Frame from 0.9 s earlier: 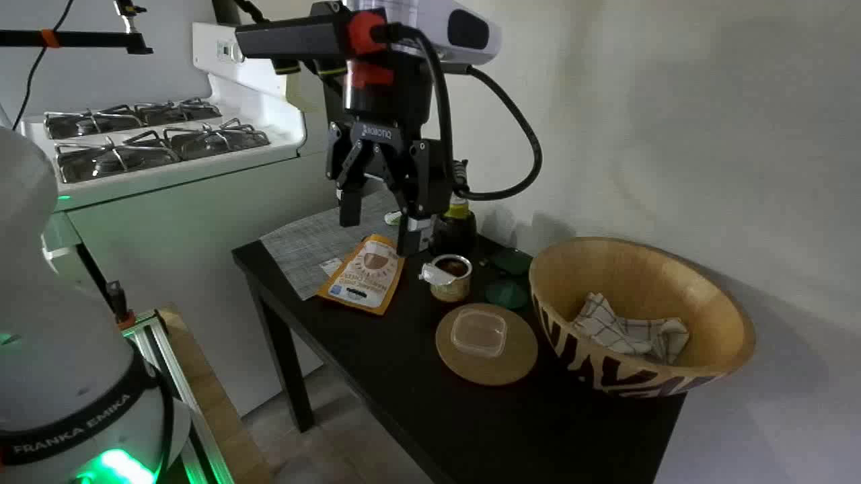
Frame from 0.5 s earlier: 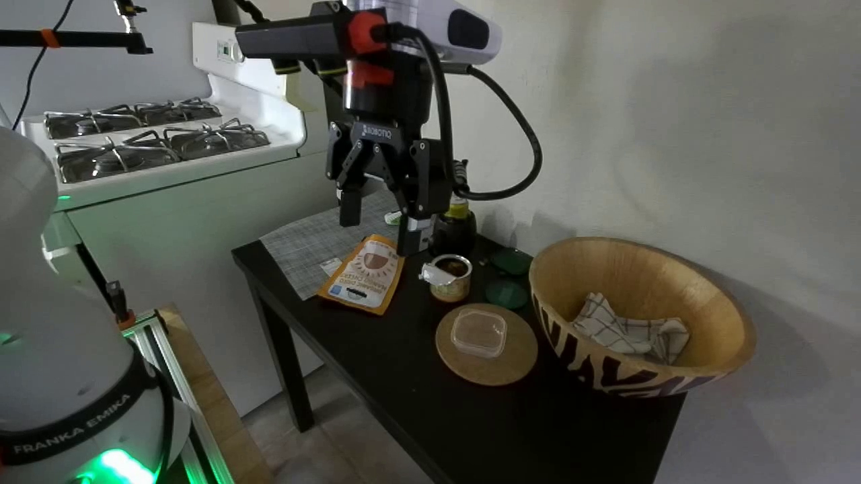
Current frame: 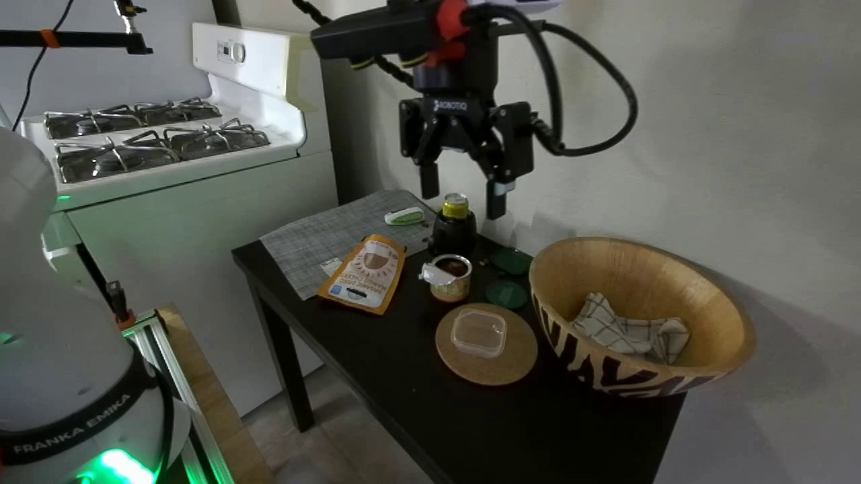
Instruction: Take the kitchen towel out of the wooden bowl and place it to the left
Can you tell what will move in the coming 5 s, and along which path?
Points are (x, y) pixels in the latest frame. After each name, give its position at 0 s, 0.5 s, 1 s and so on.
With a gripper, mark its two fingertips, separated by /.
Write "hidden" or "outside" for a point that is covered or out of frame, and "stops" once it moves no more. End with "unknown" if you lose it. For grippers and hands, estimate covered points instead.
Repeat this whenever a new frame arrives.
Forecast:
gripper: (498, 216)/(436, 199) (585, 174)/(519, 163) (622, 199)/(557, 183) (641, 215)/(577, 195) (642, 292)/(583, 259) (642, 303)/(587, 269) (633, 314)/(580, 284) (644, 341)/(591, 314) (641, 339)/(587, 318) (626, 324)/(574, 308) (621, 317)/(571, 306)

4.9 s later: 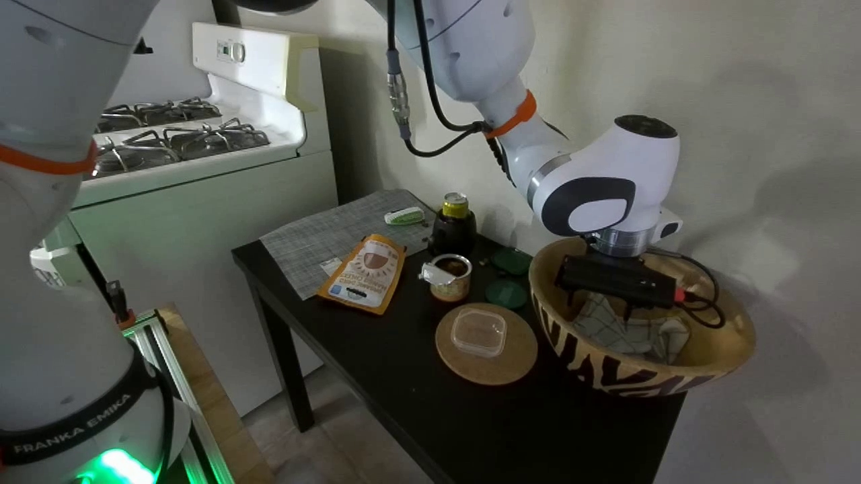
white checkered kitchen towel: (627, 335) (627, 335) (628, 337) (623, 325) (607, 279) (527, 211) (398, 181) (374, 182) (362, 196) (350, 213) (337, 229)
gripper: (623, 317)/(572, 304) (612, 325)/(574, 317) (603, 332)/(594, 330) (615, 306)/(610, 305) (627, 251)/(620, 249) (543, 172)/(537, 172) (400, 143)/(395, 143) (384, 148)/(379, 148) (339, 163)/(334, 163) (315, 185)/(311, 186) (329, 204)/(325, 205)

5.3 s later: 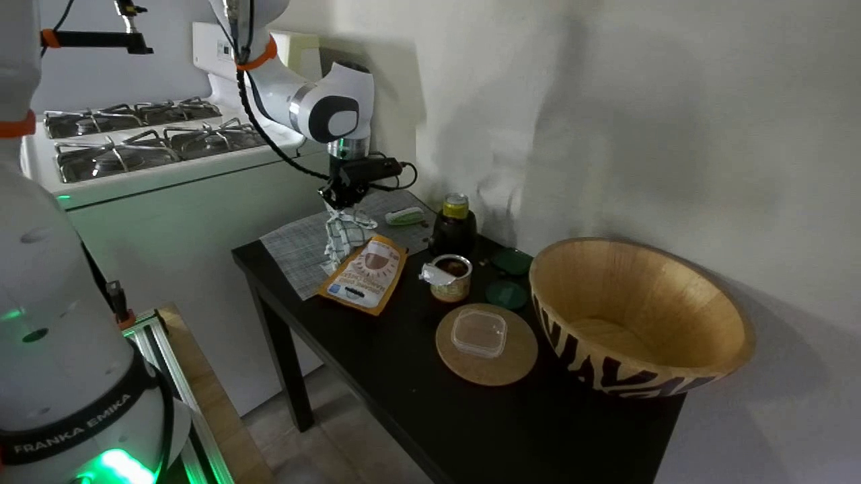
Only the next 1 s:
gripper: (345, 217)/(342, 217) (349, 217)/(336, 221) (334, 161)/(304, 171)

